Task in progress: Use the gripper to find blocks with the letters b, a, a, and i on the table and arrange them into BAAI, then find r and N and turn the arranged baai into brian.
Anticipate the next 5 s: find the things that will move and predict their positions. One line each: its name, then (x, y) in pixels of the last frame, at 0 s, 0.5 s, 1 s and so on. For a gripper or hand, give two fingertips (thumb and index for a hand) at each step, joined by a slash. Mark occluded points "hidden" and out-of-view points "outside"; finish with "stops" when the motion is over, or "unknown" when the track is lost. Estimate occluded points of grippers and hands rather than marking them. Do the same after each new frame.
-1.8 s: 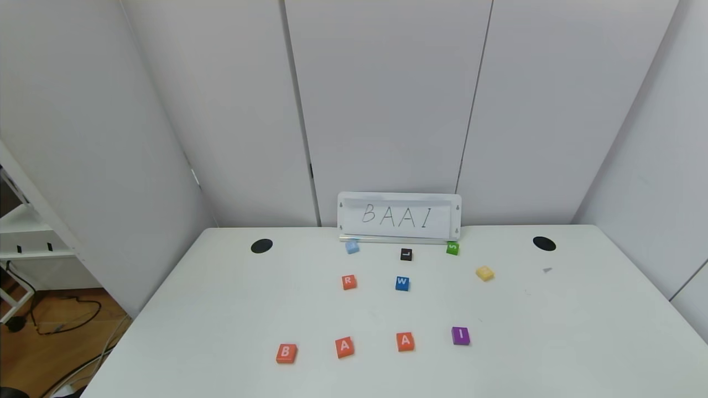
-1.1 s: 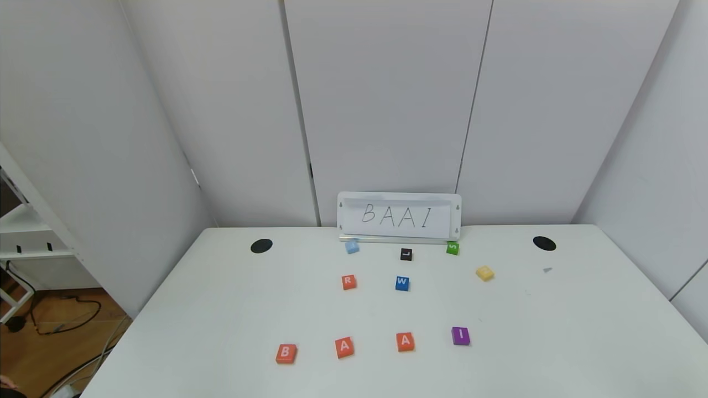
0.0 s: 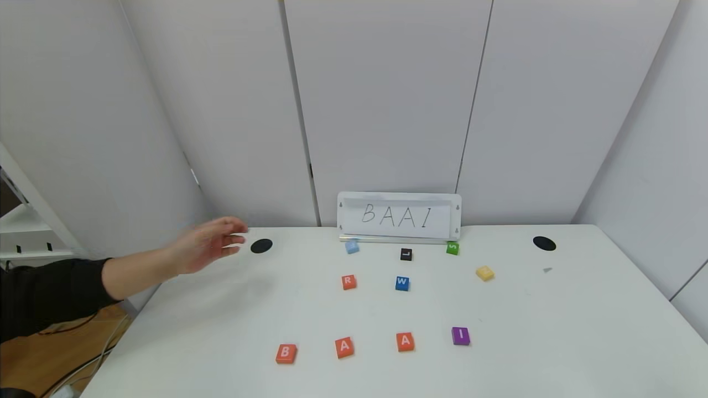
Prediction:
white handwritten word sign: (399, 217) (399, 217) (399, 215) (397, 203) (393, 200) (390, 215) (371, 216) (358, 196) (275, 189) (61, 346) (50, 364)
human hand: (241, 227)/(248, 228) (315, 217)/(320, 213) (342, 210)/(340, 207) (352, 195)/(350, 193) (351, 187)/(354, 183) (334, 194)/(348, 189) (321, 200)/(326, 199) (296, 178)/(305, 177) (203, 179)/(210, 181) (39, 296)/(23, 302) (27, 317)/(51, 316)

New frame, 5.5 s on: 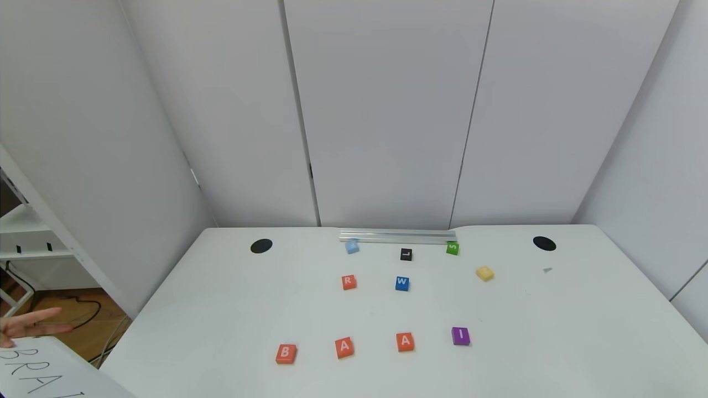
white handwritten word sign: (53, 387) (55, 391) (102, 342) (243, 249) (379, 203) (397, 213) stops
human hand: (12, 344)/(61, 311) (17, 359)/(41, 324) (40, 331)/(44, 315) (165, 256)/(158, 246) (317, 204)/(310, 196) (341, 205)/(335, 196) (344, 206)/(337, 197) (333, 212)/(329, 204) (309, 218)/(311, 211) outside outside

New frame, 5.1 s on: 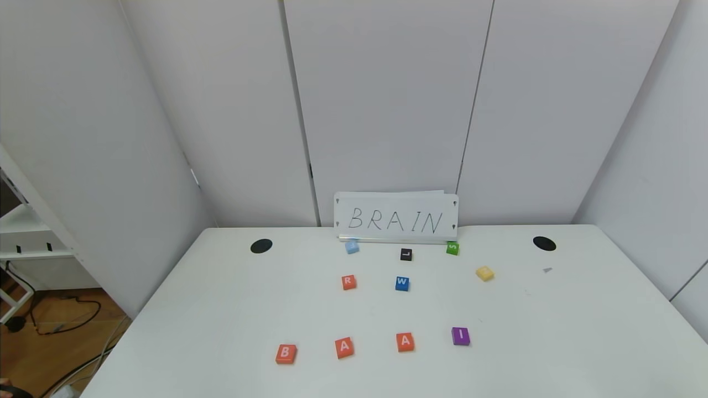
robot's left gripper: outside outside outside outside outside (27, 209)/(118, 208) (130, 225)/(199, 222) (215, 240)/(271, 240) (254, 272)/(309, 274) (289, 302)/(346, 302) (310, 320)/(363, 320)
robot's right gripper: outside outside outside outside outside (680, 201)/outside (603, 215)/(668, 218) (566, 228)/(623, 230) (556, 234)/(612, 235) stops

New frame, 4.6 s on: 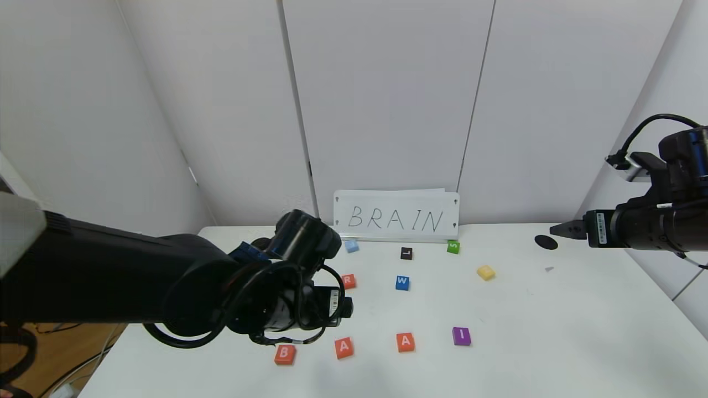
red letter A block: (344, 347) (344, 347) (344, 347) hidden hidden hidden hidden hidden hidden hidden (314, 273)
robot's left gripper: (293, 306)/(349, 307) (312, 323)/(364, 323) (311, 337)/(362, 336) (316, 346)/(366, 346) (320, 348)/(370, 346) (320, 351)/(369, 349) (336, 351)/(353, 350) (336, 347)/(350, 347) (327, 314)/(341, 313) (313, 268)/(326, 265) (308, 269)/(319, 267)

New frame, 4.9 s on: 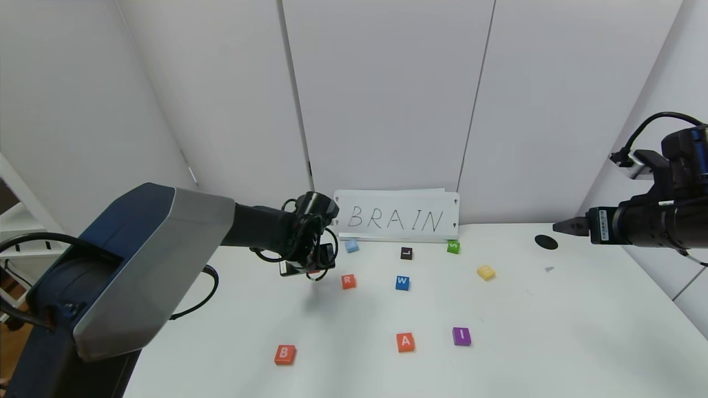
robot's left gripper: (307, 266)/(319, 264) (309, 274)/(320, 271) (309, 278)/(320, 276) (308, 281)/(319, 279) (304, 283)/(324, 279) (297, 282)/(330, 276) (292, 272)/(331, 264) (307, 266)/(349, 259) (324, 265)/(366, 258) (328, 275)/(369, 269) (328, 282)/(368, 277)

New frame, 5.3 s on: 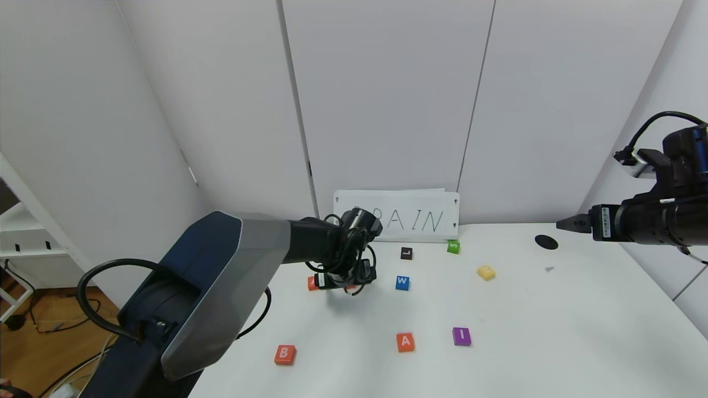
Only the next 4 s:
robot's left gripper: (328, 283)/(368, 278) (329, 284)/(369, 279) (340, 283)/(357, 281) (343, 283)/(354, 281) (341, 280)/(351, 278) (332, 283)/(343, 281) (330, 300)/(342, 298) (336, 325)/(349, 324) (339, 345)/(353, 344)

